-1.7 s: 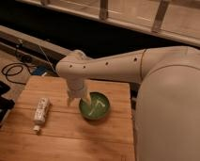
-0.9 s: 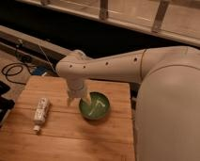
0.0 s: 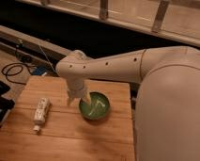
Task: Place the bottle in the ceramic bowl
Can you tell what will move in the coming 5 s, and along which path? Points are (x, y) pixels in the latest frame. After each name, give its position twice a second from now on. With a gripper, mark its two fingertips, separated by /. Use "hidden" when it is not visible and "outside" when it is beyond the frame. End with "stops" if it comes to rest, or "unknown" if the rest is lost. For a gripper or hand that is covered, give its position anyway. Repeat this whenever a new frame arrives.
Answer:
robot's right gripper: (70, 105)/(90, 103) (70, 105)/(90, 103) (62, 103)/(81, 100) (41, 105)/(60, 100) (40, 105)/(59, 99) (32, 105)/(51, 99) (30, 107)/(48, 100) (32, 109)/(50, 100) (33, 109)/(50, 101) (31, 110)/(49, 103) (32, 110)/(49, 102)

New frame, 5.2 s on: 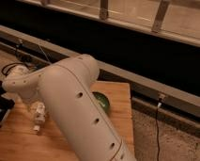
white plastic bottle: (40, 114) (40, 114) (40, 114) (40, 113) (41, 111) (47, 107) (56, 102) (63, 101) (65, 99) (75, 98) (93, 99)
robot's right gripper: (31, 111)/(48, 103) (31, 112)/(48, 104) (34, 114)/(51, 106) (36, 117)/(50, 110) (41, 114)/(43, 113) (46, 110)/(47, 110) (56, 103)/(57, 103) (65, 101)/(66, 100) (65, 101)/(66, 100) (73, 97)/(74, 97) (92, 97)/(93, 97)

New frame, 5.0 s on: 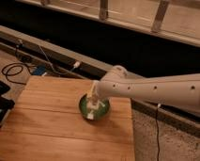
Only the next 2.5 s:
white plastic bottle: (93, 99) (102, 99) (89, 96) (89, 95) (90, 96) (93, 99)
robot's right gripper: (92, 97)/(93, 97) (102, 98)/(103, 98) (92, 96)/(93, 96) (85, 95)/(94, 96) (80, 94)/(99, 96) (80, 94)/(99, 96)

